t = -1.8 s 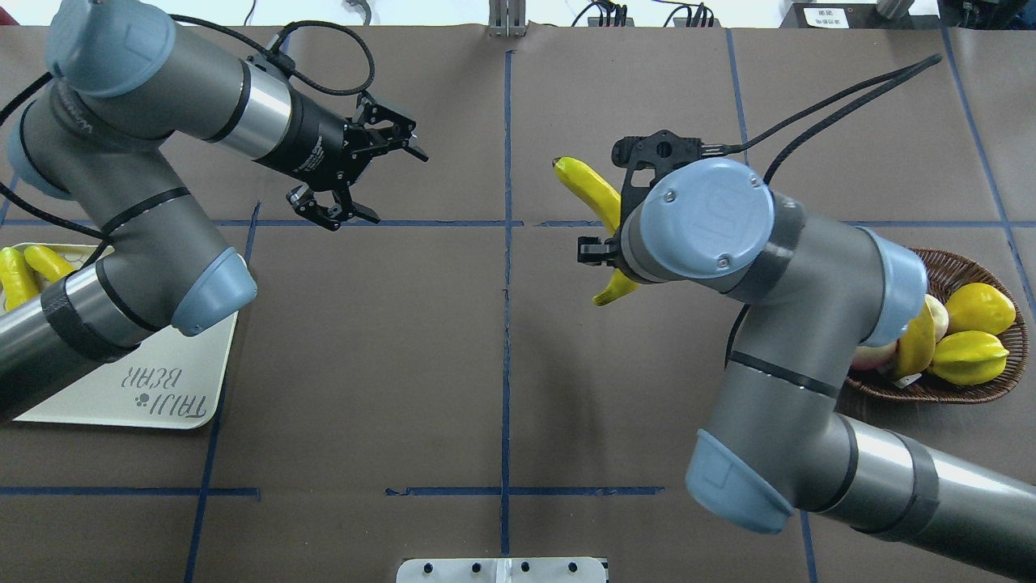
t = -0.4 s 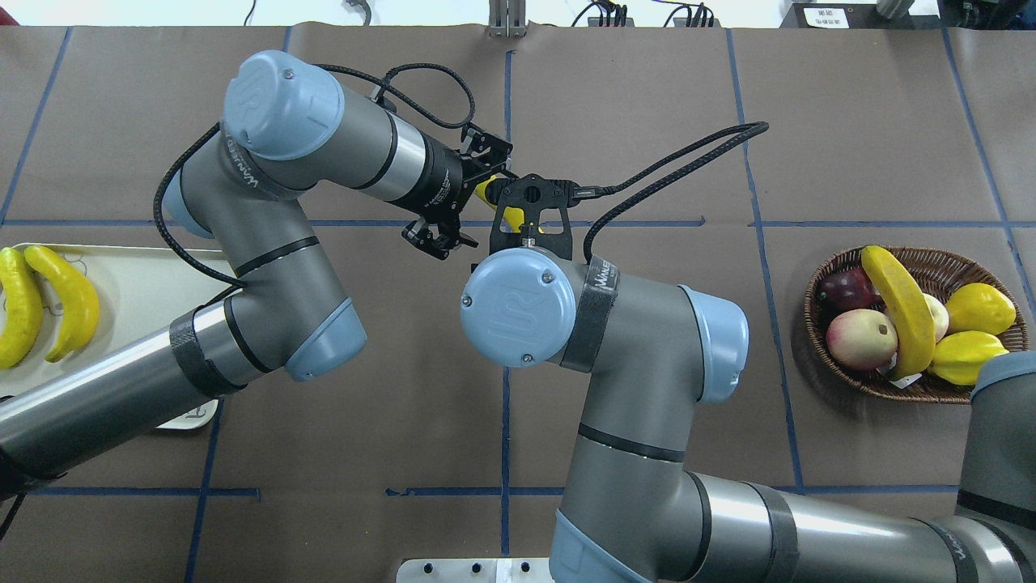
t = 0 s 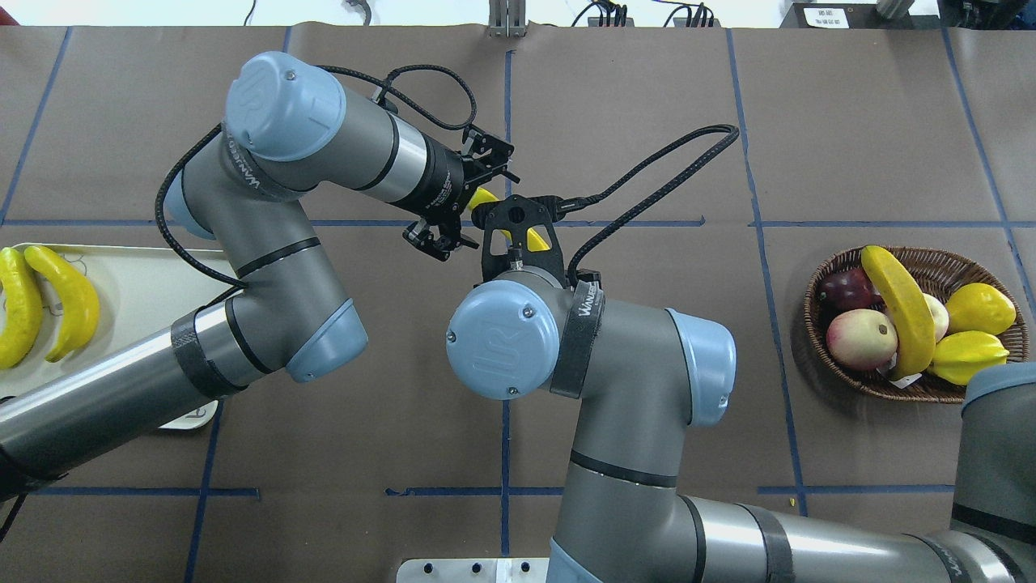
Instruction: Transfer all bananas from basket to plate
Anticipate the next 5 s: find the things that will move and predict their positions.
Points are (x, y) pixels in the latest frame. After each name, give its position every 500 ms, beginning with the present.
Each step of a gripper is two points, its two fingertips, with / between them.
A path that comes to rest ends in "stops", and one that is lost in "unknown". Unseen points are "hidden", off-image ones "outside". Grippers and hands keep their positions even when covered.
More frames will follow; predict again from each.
yellow banana: (516, 236) (515, 251) (516, 254) (516, 254) (516, 254) (507, 253) (467, 260) (354, 279) (193, 309) (128, 321) (99, 320)
robot's left gripper: (475, 242)/(513, 184) (474, 247)/(509, 194) (472, 245)/(501, 202) (478, 239)/(497, 211) (482, 234)/(495, 213) (478, 234)/(492, 214) (449, 243)/(461, 223) (330, 239)/(345, 222) (171, 267)/(190, 255) (97, 281)/(118, 271) (84, 279)/(105, 270)
robot's right gripper: (529, 284)/(558, 280) (525, 285)/(554, 279) (527, 286)/(557, 280) (529, 286)/(559, 280) (528, 286)/(558, 280) (503, 295)/(572, 280) (529, 286)/(603, 269) (634, 261)/(707, 234) (736, 250)/(804, 214) (786, 248)/(852, 209) (788, 250)/(854, 211)

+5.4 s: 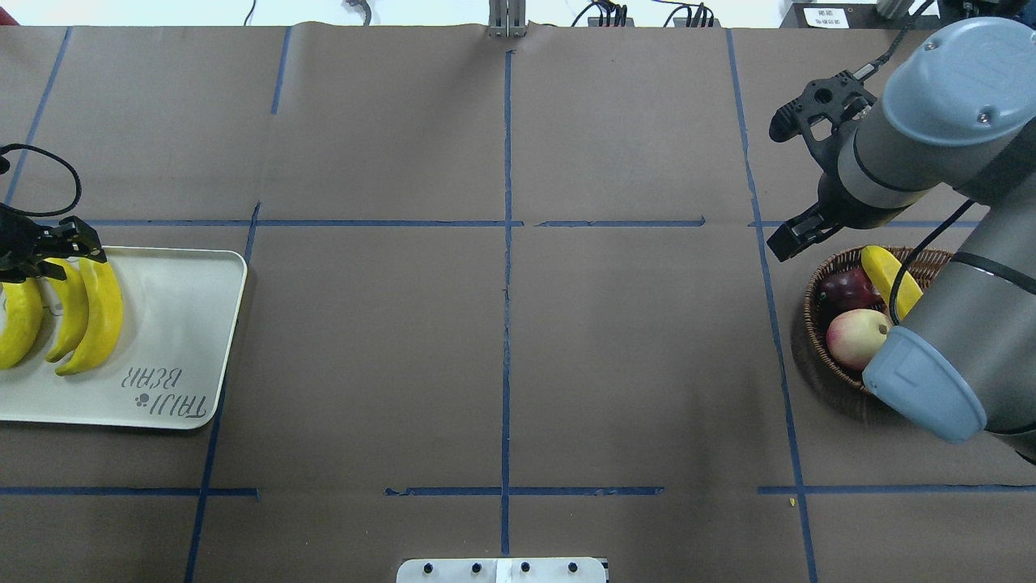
yellow banana: (903, 309) (903, 309) (903, 309) (903, 309) (903, 309) (905, 309) (906, 308) (882, 287) (835, 246) (788, 205) (675, 217)
robot's left gripper: (69, 272)/(98, 260) (60, 262)/(116, 236) (83, 256)/(136, 223) (84, 258)/(137, 224) (84, 260)/(137, 226) (86, 262)/(139, 228) (90, 265)/(143, 231) (104, 271)/(157, 239) (154, 255)/(203, 225) (276, 239)/(323, 207) (362, 225)/(412, 192)
robot's right gripper: (788, 250)/(854, 211) (820, 268)/(888, 228) (869, 305)/(935, 275) (891, 323)/(949, 301) (894, 327)/(945, 308) (893, 328)/(933, 313) (897, 326)/(924, 316) (912, 304)/(937, 296) (882, 237)/(905, 232) (775, 213)/(798, 211) (650, 218)/(674, 216)

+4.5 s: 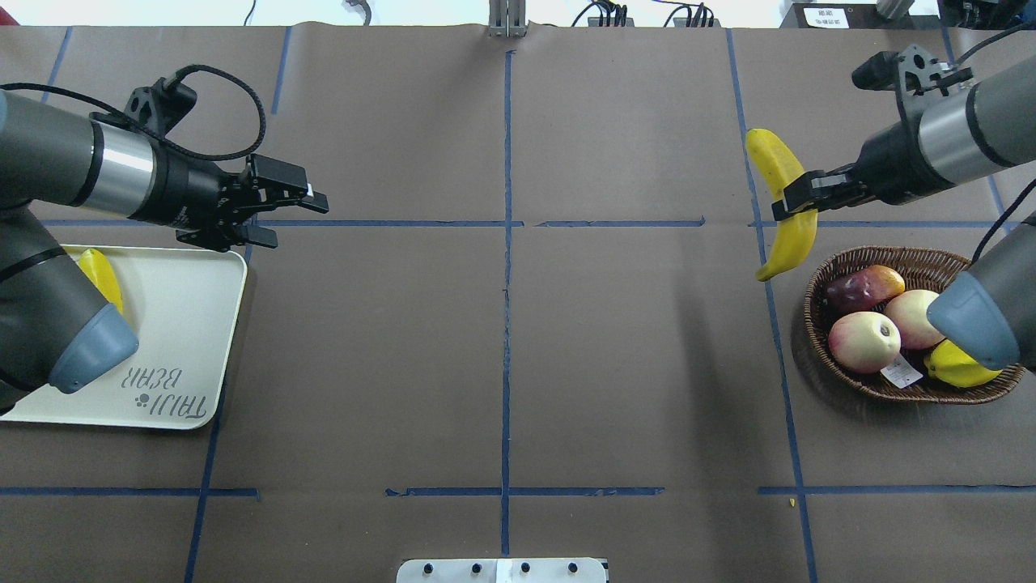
yellow banana: (787, 204) (672, 217) (559, 231) (523, 255) (487, 279) (472, 285) (470, 289) (468, 292) (461, 294) (431, 303) (366, 309)
robot's left gripper: (279, 239)/(326, 207) (364, 225)/(414, 192) (429, 233)/(479, 194) (446, 242)/(496, 202) (453, 248)/(503, 209) (459, 251)/(504, 214) (477, 243)/(497, 227) (477, 243)/(495, 228) (473, 245)/(491, 230) (440, 256)/(457, 241) (369, 268)/(387, 253)
robot's right gripper: (772, 213)/(795, 211) (647, 218)/(671, 217) (545, 244)/(571, 245) (499, 278)/(526, 279) (465, 290)/(493, 291) (455, 292)/(483, 293) (454, 292)/(482, 293) (440, 294)/(495, 295) (439, 295)/(507, 297) (545, 276)/(607, 283) (655, 262)/(714, 265)

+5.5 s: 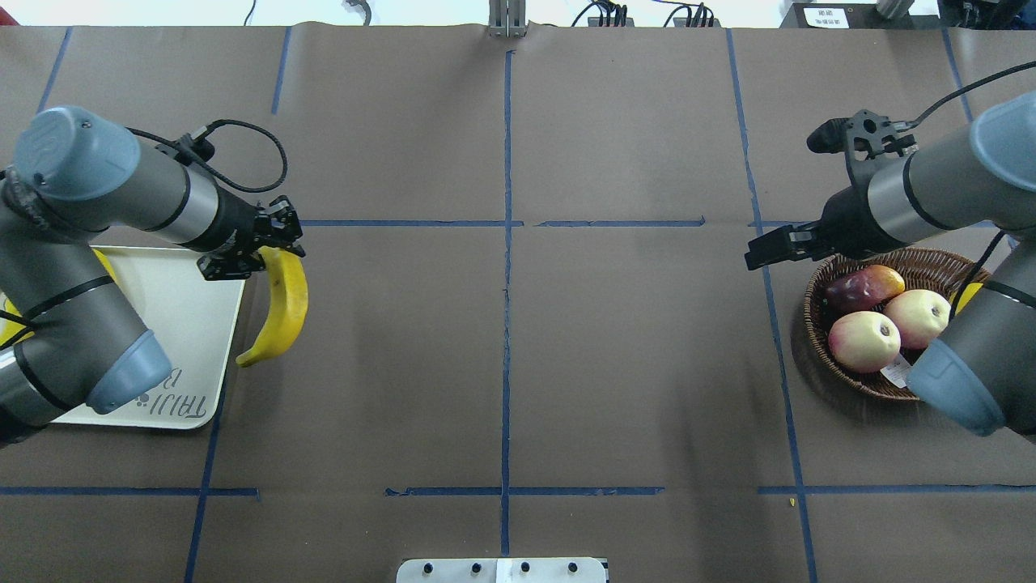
yellow banana: (280, 306) (172, 318) (143, 315) (133, 313) (136, 309) stops
robot's left gripper: (252, 272)/(270, 258) (170, 282)/(188, 268) (128, 280)/(144, 265) (115, 279)/(133, 263) (55, 253)/(107, 217) outside outside outside outside outside outside
robot's right gripper: (781, 263)/(840, 250) (887, 245)/(943, 221) (899, 243)/(952, 218) (900, 243)/(953, 218) (908, 240)/(962, 215) (956, 226)/(1014, 203) outside outside outside stops

